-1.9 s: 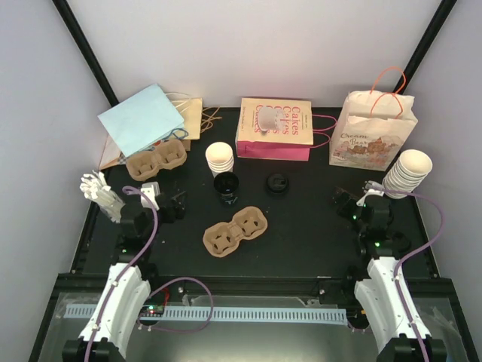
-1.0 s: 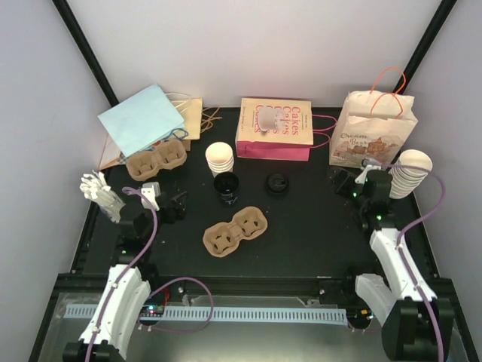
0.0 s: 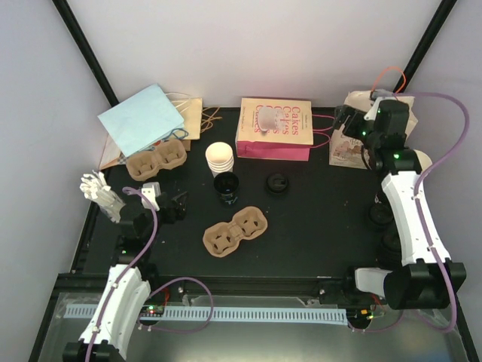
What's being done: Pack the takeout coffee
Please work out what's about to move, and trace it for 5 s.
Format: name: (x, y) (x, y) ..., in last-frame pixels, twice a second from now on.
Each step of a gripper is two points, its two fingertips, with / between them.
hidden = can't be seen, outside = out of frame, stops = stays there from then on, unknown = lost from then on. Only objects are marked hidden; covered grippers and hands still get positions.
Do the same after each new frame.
pink and tan paper bag: (274, 129) (274, 129) (274, 129) (271, 129) (267, 128) (263, 127) (284, 103) (300, 98) (312, 122) (328, 160) (336, 178)
right gripper: (337, 107)/(333, 124) (313, 109)/(310, 127) (289, 112)/(288, 130) (287, 117)/(285, 131) (291, 122)/(287, 132) (291, 126)/(289, 130) (294, 103)/(293, 106) (303, 98)/(302, 101) (315, 123)/(315, 126) (326, 160)/(326, 164) (322, 170)/(322, 174)

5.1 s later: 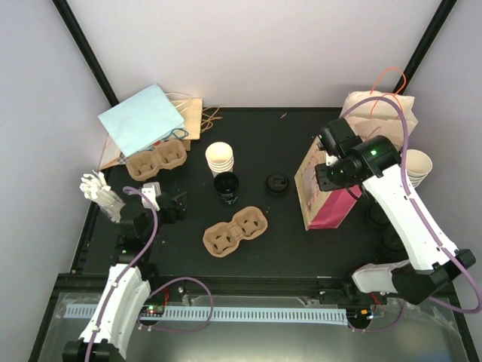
left gripper: (186, 192)/(186, 209) (184, 191)/(184, 208) (179, 190)/(181, 207) (195, 197)/(192, 214) (207, 209)/(202, 225) (204, 209)/(200, 225) (204, 209)/(200, 225) (202, 206)/(198, 222) stops
right gripper: (318, 170)/(318, 174) (306, 164)/(309, 174) (298, 156)/(307, 178) (293, 174)/(309, 197) (246, 210)/(263, 228) (232, 219)/(245, 238) (221, 228)/(231, 245) (219, 228)/(229, 245) (221, 229)/(229, 243) (225, 231)/(229, 239) (225, 224)/(228, 230)

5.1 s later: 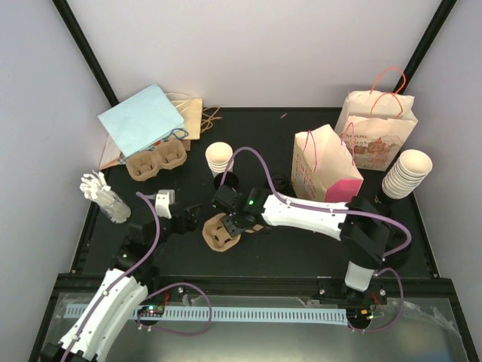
pink and tan paper bag: (326, 178) (326, 178) (326, 178) (326, 178) (326, 178) (326, 178) (327, 178) (327, 179) (327, 182) (314, 205) (280, 226)
brown pulp cup carrier: (236, 224) (232, 206) (244, 186) (256, 167) (277, 151) (301, 144) (330, 138) (359, 134) (382, 131) (363, 138) (333, 149)
left gripper: (201, 204)/(197, 221) (200, 204)/(196, 220) (195, 197)/(192, 214) (189, 191)/(188, 209) (196, 188)/(193, 206) (227, 186)/(224, 200) (260, 177)/(257, 189) (294, 166)/(291, 175) (322, 159)/(320, 166) (310, 178)/(310, 181) (278, 195)/(278, 198)
right gripper: (224, 222)/(228, 229) (222, 198)/(225, 205) (235, 181)/(238, 187) (248, 164)/(250, 169) (270, 148)/(271, 153) (296, 139)/(298, 144) (327, 133)/(327, 138) (358, 129)/(357, 134) (383, 126)/(380, 131) (367, 133)/(364, 137) (338, 143)/(335, 147)

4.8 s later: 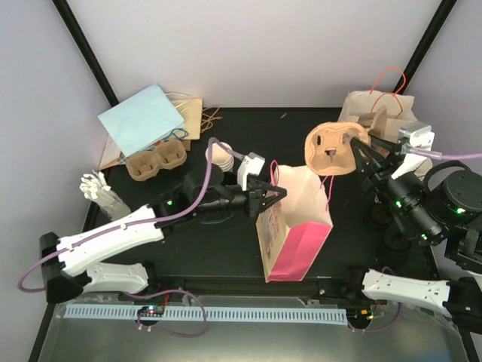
pink and tan paper bag: (293, 222) (254, 234) (246, 235) (231, 241) (220, 248) (210, 254) (216, 245) (225, 233) (222, 214) (226, 215) (243, 217)
brown pulp cup carrier: (348, 143) (303, 160) (276, 181) (257, 197) (248, 194) (241, 186) (268, 176) (296, 169) (317, 183) (317, 218) (317, 220)
left gripper: (286, 191)/(286, 194) (261, 204)/(261, 207) (244, 213)/(244, 216) (234, 217)/(234, 230) (223, 222)/(223, 232) (213, 228)/(213, 232) (219, 211)/(219, 214) (231, 190)/(231, 193) (233, 172)/(233, 175) (244, 178)/(244, 181) (253, 183)/(253, 186)
right gripper: (354, 138)/(351, 142) (306, 153)/(304, 157) (277, 175)/(275, 178) (258, 192)/(256, 195) (249, 189)/(247, 193) (242, 182)/(241, 185) (271, 172)/(269, 175) (299, 165)/(297, 168) (308, 181)/(307, 186) (301, 193)/(304, 213) (302, 159)/(307, 185)

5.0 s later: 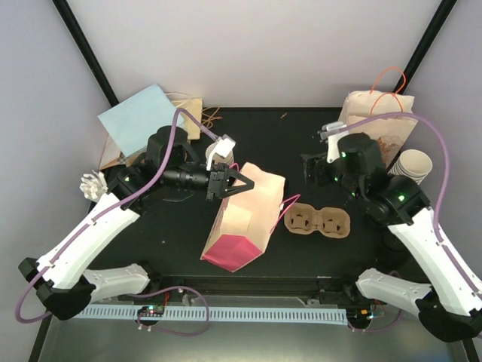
pink and tan paper bag: (244, 217) (241, 221) (241, 220) (242, 220) (246, 215) (249, 209) (248, 204) (248, 206) (247, 204) (246, 203) (241, 208)
left gripper: (254, 183)/(254, 186) (255, 188)/(254, 191) (255, 188)/(254, 191) (253, 189)/(252, 192) (240, 195)/(238, 200) (227, 201)/(225, 208) (220, 208)/(219, 211) (225, 207)/(224, 210) (226, 199)/(225, 203) (226, 192)/(225, 196) (225, 192)/(223, 195)
right gripper: (302, 156)/(307, 183) (271, 166)/(287, 186) (263, 181)/(283, 195) (266, 177)/(282, 195) (270, 176)/(280, 189) (272, 173)/(278, 184) (267, 168)/(274, 181) (267, 168)/(274, 181) (267, 168)/(274, 181) (268, 168)/(275, 182) (274, 167)/(286, 188)

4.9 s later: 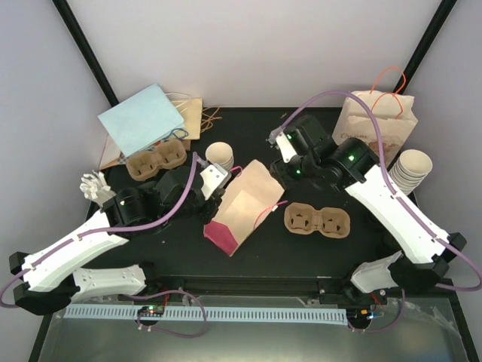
brown pulp cup carrier: (317, 220) (317, 220) (317, 220) (317, 220) (317, 220) (317, 220) (317, 220) (317, 220) (318, 214) (320, 186) (296, 177)
right gripper: (271, 167)/(284, 188) (291, 167)/(297, 192) (302, 170)/(303, 194) (306, 193)/(305, 214) (306, 200)/(303, 219) (310, 204)/(307, 220) (308, 207)/(305, 222) (307, 212)/(305, 222) (309, 208)/(308, 216) (317, 182)/(316, 189) (297, 171)/(296, 176)

